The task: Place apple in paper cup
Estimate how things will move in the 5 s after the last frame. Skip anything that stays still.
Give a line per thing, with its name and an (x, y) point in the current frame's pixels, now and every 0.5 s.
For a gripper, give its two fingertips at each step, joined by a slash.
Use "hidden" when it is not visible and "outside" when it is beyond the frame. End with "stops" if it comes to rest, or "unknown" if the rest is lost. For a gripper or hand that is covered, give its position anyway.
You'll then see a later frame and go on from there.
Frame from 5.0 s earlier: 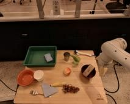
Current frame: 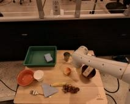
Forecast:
robot's right gripper: (79, 74)/(71, 64) (78, 75)/(71, 64) (78, 75)/(70, 65) (77, 76)/(69, 65) (76, 76)/(68, 66) (76, 76)/(67, 66) (75, 76)/(67, 66) (75, 76)/(66, 66) (74, 76)/(67, 67) stops

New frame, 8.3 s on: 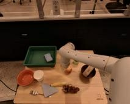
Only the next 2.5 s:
red-yellow apple: (68, 70) (67, 71) (65, 73) (66, 72) (65, 72) (64, 72)
robot's right gripper: (66, 74)/(60, 68) (67, 74)/(60, 67) (71, 75)/(62, 66) (71, 75)/(62, 66) (68, 74)/(63, 69) (66, 72)/(66, 71)

